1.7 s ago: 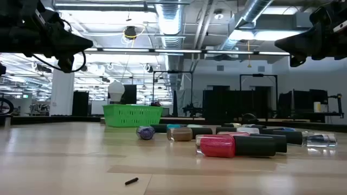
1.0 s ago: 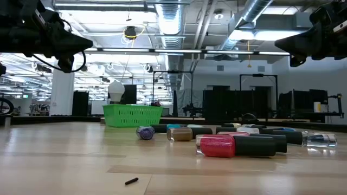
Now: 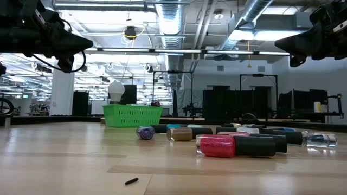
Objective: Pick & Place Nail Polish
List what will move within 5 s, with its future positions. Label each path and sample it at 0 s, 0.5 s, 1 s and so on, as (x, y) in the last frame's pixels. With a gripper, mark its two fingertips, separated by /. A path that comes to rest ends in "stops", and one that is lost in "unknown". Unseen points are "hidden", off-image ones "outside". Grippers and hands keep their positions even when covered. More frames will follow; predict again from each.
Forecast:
robot's left gripper: (92, 42)/(92, 42) (92, 36)/(91, 35) outside outside outside (143, 13)/(143, 9) (158, 45)/(160, 30) (172, 81)/(160, 72) (167, 119)/(143, 123) (157, 137)/(135, 143) (149, 141)/(132, 146)

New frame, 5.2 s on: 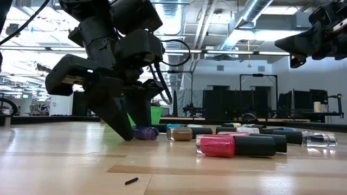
purple nail polish bottle: (143, 133) (144, 133) (156, 76) (147, 54) (128, 81) hidden hidden hidden hidden hidden hidden
robot's left gripper: (148, 141)/(134, 145) (147, 141)/(140, 143) (160, 92)/(158, 89) (152, 46)/(156, 45) (129, 84)/(133, 83) (125, 93)/(129, 93) (125, 107)/(129, 107) (126, 109)/(131, 109) (133, 95)/(142, 90) (124, 19)/(127, 4) outside
robot's right gripper: (275, 45)/(275, 45) (275, 45)/(275, 45) (275, 45)/(275, 45) (275, 45)/(275, 45) (275, 44)/(275, 44) (274, 45)/(274, 45) (274, 45)/(274, 45) (274, 45)/(274, 45) (273, 30)/(273, 30) (283, 1)/(283, 1) outside

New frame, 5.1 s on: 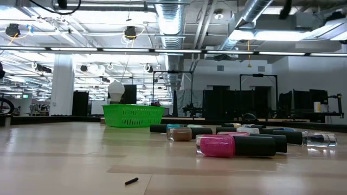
cream nail polish bottle: (232, 127) (232, 127) (232, 127) (232, 127) (233, 127) (233, 126) (215, 111) (164, 71) (151, 76) (139, 80) (131, 82)
robot's left gripper: outside outside (83, 21)/(83, 21) (95, 43)/(95, 43) (96, 47)/(96, 47) (97, 50)/(97, 50) (97, 50)/(97, 50) (97, 50)/(97, 50) (98, 53)/(98, 53) (97, 54)/(97, 54) (94, 39)/(94, 39)
robot's right gripper: outside (231, 10)/(232, 13) (218, 55)/(218, 58) (227, 94)/(221, 93) (232, 125)/(223, 124) (232, 133)/(230, 133) (210, 111)/(209, 110) (149, 59)/(150, 59) (134, 68)/(134, 68) (127, 84)/(128, 84) (122, 82)/(123, 82)

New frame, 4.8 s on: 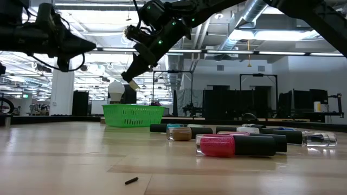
robot's left gripper: (95, 44)/(95, 44) (95, 42)/(95, 42) (95, 42)/(95, 42) (96, 44)/(96, 44) (90, 39)/(90, 39) (86, 47)/(86, 47) (89, 42)/(89, 42) (86, 33)/(86, 33) (86, 40)/(86, 40) stops
robot's right gripper: (124, 79)/(125, 79) (122, 81)/(122, 81) (125, 82)/(126, 82) (125, 81)/(127, 81) (125, 81)/(126, 81) (126, 82)/(127, 82) (130, 72)/(131, 72) (146, 63)/(147, 64) (169, 66)/(169, 67) (233, 71)/(233, 71) (260, 104)/(265, 106)

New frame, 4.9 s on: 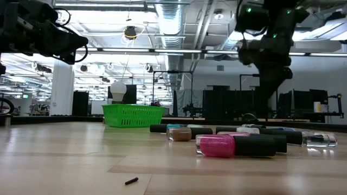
dark gray nail polish bottle: (254, 128) (250, 128) (247, 128) (239, 121) (196, 70) (165, 33) (152, 34) (137, 56) (126, 81) (124, 92) (126, 100)
robot's right gripper: (262, 98)/(265, 100) (250, 126)/(260, 127) (256, 137)/(261, 137) (251, 128)/(253, 128) (192, 70)/(194, 72) (160, 31)/(161, 34) (150, 29)/(151, 33) (135, 61)/(137, 63) (129, 86)/(131, 87) (126, 98)/(128, 99) (130, 100)/(132, 100)

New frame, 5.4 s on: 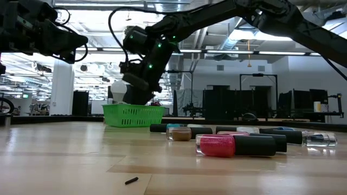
blue nail polish bottle: (278, 132) (278, 132) (278, 132) (278, 132) (278, 132) (278, 132) (278, 132) (272, 118) (258, 82) (210, 36) (186, 4)
robot's right gripper: (132, 112)/(133, 112) (132, 115)/(135, 114) (138, 92)/(145, 93) (190, 53)/(191, 60) (250, 67)/(244, 77) (295, 129)/(276, 127) (300, 152)/(283, 146) (295, 149)/(288, 146) (272, 87)/(268, 89) (206, 36)/(207, 43) outside/(179, 2)

